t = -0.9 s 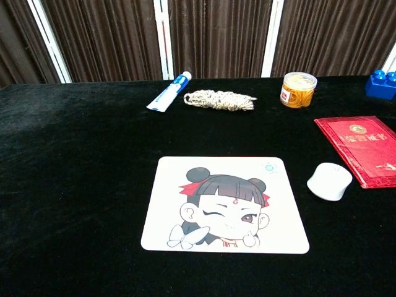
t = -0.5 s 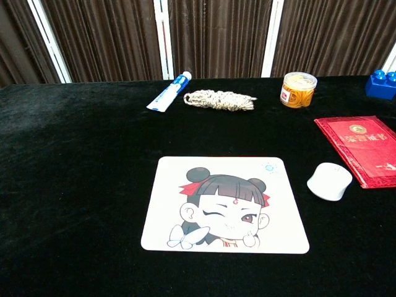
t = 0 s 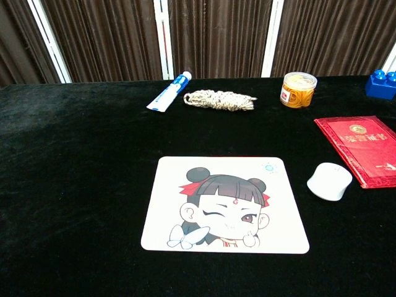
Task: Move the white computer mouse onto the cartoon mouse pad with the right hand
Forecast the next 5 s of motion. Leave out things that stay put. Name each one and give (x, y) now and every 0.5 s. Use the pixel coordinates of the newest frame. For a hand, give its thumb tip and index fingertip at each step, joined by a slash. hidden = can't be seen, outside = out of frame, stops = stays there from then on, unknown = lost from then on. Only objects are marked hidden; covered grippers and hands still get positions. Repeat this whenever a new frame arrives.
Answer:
white computer mouse: (329, 181) (329, 181) (329, 181) (329, 181) (329, 181) (329, 181) (329, 181) (330, 182) (335, 186) (320, 175) (276, 163)
five-fingered robot hand: outside outside outside (391, 181)/(367, 129) (376, 190)/(342, 142) (358, 202)/(322, 157) (353, 203)/(320, 163) (347, 202)/(315, 166) (346, 204)/(321, 172) (331, 194)/(305, 162) (290, 178)/(258, 151)

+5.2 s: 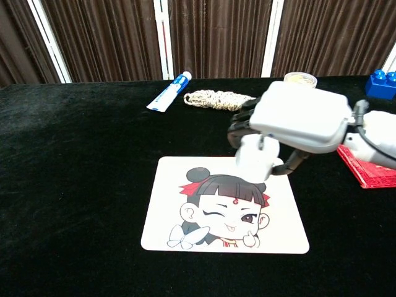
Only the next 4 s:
white computer mouse: (257, 158) (230, 177) (223, 193) (223, 204) (223, 213) (224, 215) (222, 213) stops
five-fingered robot hand: (271, 171)/(237, 147) (247, 187)/(212, 168) (240, 200)/(204, 185) (240, 210)/(203, 198) (241, 219)/(205, 206) (243, 220)/(206, 209) (249, 210)/(198, 196) (291, 178)/(242, 148) (339, 147)/(301, 94)

